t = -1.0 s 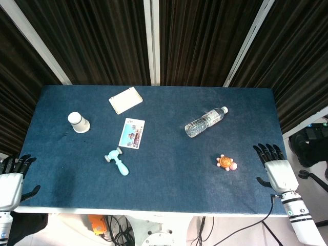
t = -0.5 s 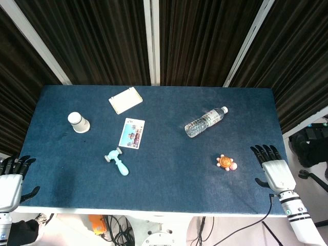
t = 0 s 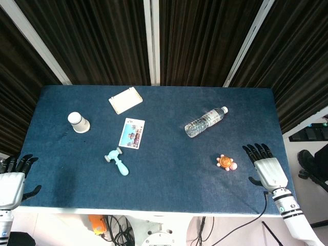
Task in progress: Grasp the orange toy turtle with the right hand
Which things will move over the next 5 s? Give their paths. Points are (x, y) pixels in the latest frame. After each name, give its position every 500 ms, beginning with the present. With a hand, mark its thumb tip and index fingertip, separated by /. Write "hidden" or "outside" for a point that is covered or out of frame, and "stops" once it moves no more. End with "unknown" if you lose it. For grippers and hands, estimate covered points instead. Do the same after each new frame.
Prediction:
right robot hand: (249, 177)/(243, 147) (238, 173)/(229, 146) (229, 167)/(220, 146) (226, 166)/(222, 158) (225, 165)/(222, 157) (230, 167)/(221, 151) (227, 167)/(222, 159) (228, 167)/(222, 154) (230, 168)/(223, 153) (230, 167)/(227, 158) (231, 167)/(227, 157)

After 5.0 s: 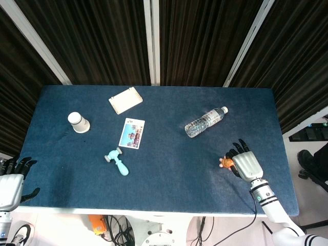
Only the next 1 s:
robot's right hand: (230, 156) (234, 163) (236, 165)

